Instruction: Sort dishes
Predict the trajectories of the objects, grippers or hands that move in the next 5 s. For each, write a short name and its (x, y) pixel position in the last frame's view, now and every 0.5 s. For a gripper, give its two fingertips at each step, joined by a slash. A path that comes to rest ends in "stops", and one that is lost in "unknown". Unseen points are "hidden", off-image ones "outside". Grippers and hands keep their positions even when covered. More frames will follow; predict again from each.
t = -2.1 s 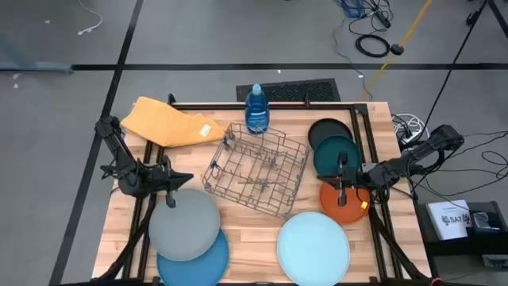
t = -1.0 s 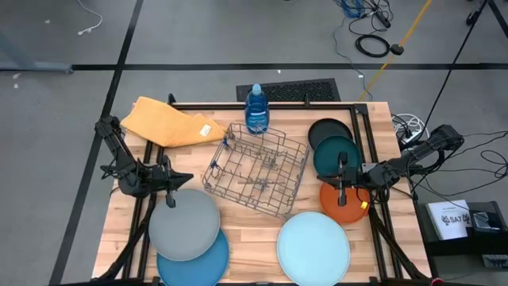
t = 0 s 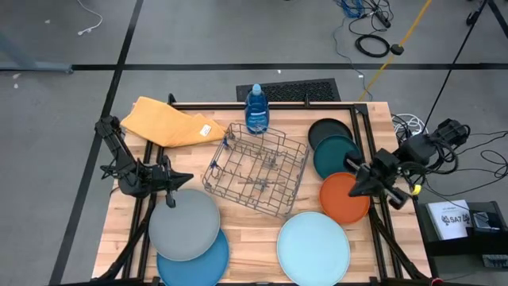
robot's left gripper: (193, 176)/(193, 176) (193, 176)/(193, 176) (192, 175)/(192, 175) (189, 185)/(189, 185) stops
robot's right gripper: (347, 198)/(347, 198) (287, 191)/(287, 191) (243, 217)/(243, 217) (268, 270)/(268, 267) outside (291, 280)/(297, 267) (285, 278)/(292, 265) (285, 274)/(291, 261) (283, 277)/(290, 264) (287, 272)/(295, 260) (291, 265)/(297, 257)

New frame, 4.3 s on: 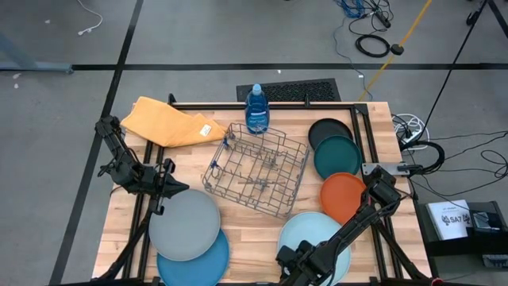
light blue plate: (315, 249) (317, 246) (319, 243) (317, 245) (307, 257) stops
orange plate: (345, 198) (346, 197) (348, 195) (347, 198) (344, 207) stops
robot's right gripper: (285, 276)/(292, 263) (289, 267)/(298, 256) (293, 263)/(296, 260) (289, 270)/(289, 270) (285, 278)/(285, 278) (286, 267)/(286, 267) (290, 252)/(294, 241) (302, 241)/(307, 224) (308, 229)/(314, 214) (307, 228)/(310, 213) (306, 227)/(309, 212)

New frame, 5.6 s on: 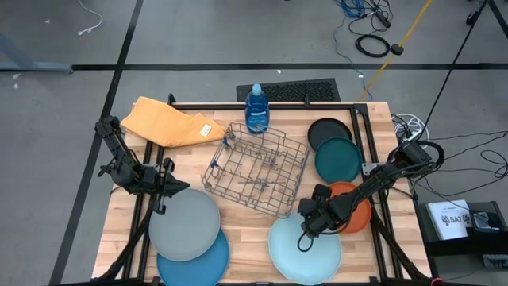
robot's left gripper: (189, 186)/(189, 186) (189, 186)/(189, 186) (189, 186)/(189, 186) (189, 186)/(189, 186) (189, 186)/(189, 186) (189, 186)/(189, 186) (189, 186)/(189, 186) (189, 186)/(189, 186) (189, 188)/(189, 188) (192, 191)/(190, 199) (215, 215)/(213, 222)
robot's right gripper: (308, 215)/(312, 200) (302, 223)/(304, 208) (304, 220)/(306, 207) (302, 224)/(304, 211) (304, 227)/(305, 215) (304, 222)/(305, 218) (304, 219)/(304, 219) stops

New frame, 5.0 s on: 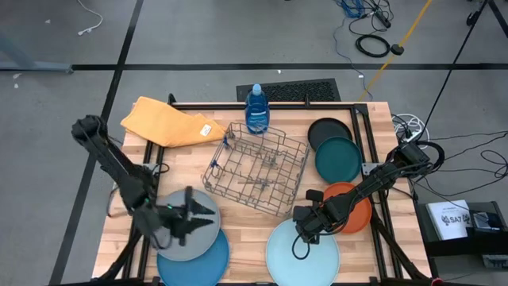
robot's left gripper: (215, 215)/(213, 222) (249, 234)/(247, 236) (265, 243)/(261, 243) (270, 246)/(266, 245) (270, 245)/(266, 244) (271, 243)/(267, 242) (273, 242)/(270, 242) (272, 244)/(272, 244) (277, 247)/(277, 247) (278, 241)/(278, 241) (279, 236)/(279, 236)
robot's right gripper: (304, 218)/(304, 218) (304, 218)/(304, 218) (304, 218)/(304, 218) (304, 218)/(304, 218) (304, 218)/(304, 218) (302, 220)/(302, 220) (301, 218)/(301, 218) (298, 223)/(298, 219) (297, 226)/(299, 215) (306, 225)/(307, 214) (307, 224)/(307, 223)

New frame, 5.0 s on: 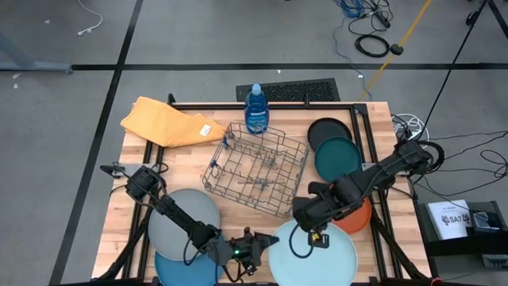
light blue plate: (313, 254) (310, 246) (306, 217) (298, 172) (286, 136) (266, 135) (244, 143) (231, 147) (228, 147) stops
robot's left gripper: (279, 236)/(279, 236) (276, 230)/(275, 230) (259, 207)/(266, 215) (252, 172)/(262, 181) (214, 104)/(230, 113) (200, 111)/(201, 112) (181, 150)/(181, 150) (176, 178)/(176, 178) (161, 183)/(161, 183) (163, 186)/(163, 186) (169, 184)/(169, 184)
robot's right gripper: (307, 224)/(307, 223) (303, 214)/(303, 214) (301, 185)/(301, 185) (302, 145)/(302, 145) (302, 111)/(302, 111) (272, 120)/(272, 120) (244, 135)/(244, 135) (226, 135)/(226, 135) (224, 127)/(223, 127) (222, 124)/(222, 124) (221, 129)/(221, 129)

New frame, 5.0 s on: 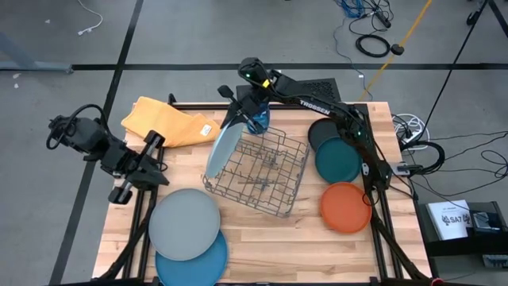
robot's left gripper: (169, 184)/(169, 184) (172, 181)/(172, 181) (173, 181)/(173, 181) (174, 179)/(174, 179) (174, 179)/(174, 179) (174, 179)/(174, 179) (186, 172)/(186, 172) (198, 172)/(198, 172) (223, 180)/(223, 180) (215, 223)/(215, 223) (197, 248)/(196, 261)
robot's right gripper: (221, 129)/(221, 129) (222, 131)/(222, 131) (221, 131)/(221, 131) (222, 131)/(221, 131) (223, 133)/(221, 132) (225, 136)/(218, 130) (223, 137)/(214, 127) (226, 122)/(220, 110) (264, 125)/(261, 114) (294, 139)/(292, 128) (294, 156)/(291, 146)

